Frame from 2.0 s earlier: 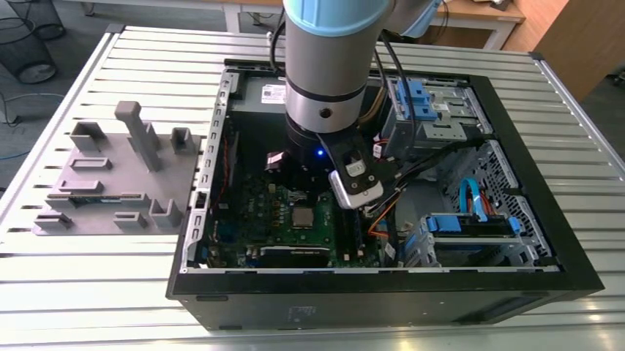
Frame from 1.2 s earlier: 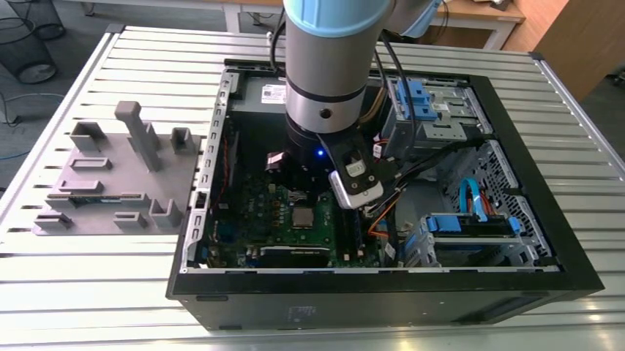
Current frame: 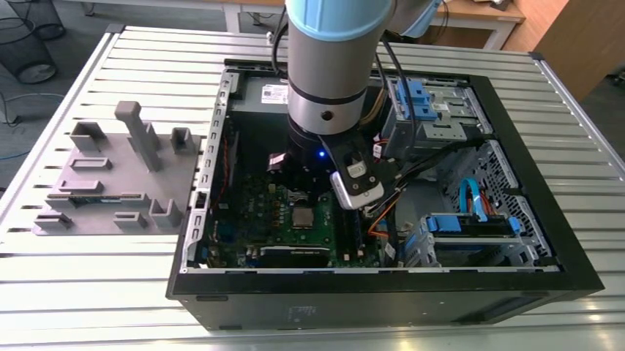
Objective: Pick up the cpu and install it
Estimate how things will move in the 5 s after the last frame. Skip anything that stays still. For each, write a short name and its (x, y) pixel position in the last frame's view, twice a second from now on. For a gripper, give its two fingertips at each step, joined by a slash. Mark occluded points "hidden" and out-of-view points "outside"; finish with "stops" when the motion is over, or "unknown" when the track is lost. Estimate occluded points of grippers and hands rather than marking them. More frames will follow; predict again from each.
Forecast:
gripper: (317, 205)/(317, 205) (317, 205)/(317, 205) (319, 206)/(318, 206) (321, 206)/(320, 206) (321, 205)/(321, 205) (321, 203)/(321, 203) (322, 203)/(322, 203) (323, 203)/(323, 203) (325, 203)/(325, 203) (327, 204)/(327, 204) (331, 203)/(330, 203)

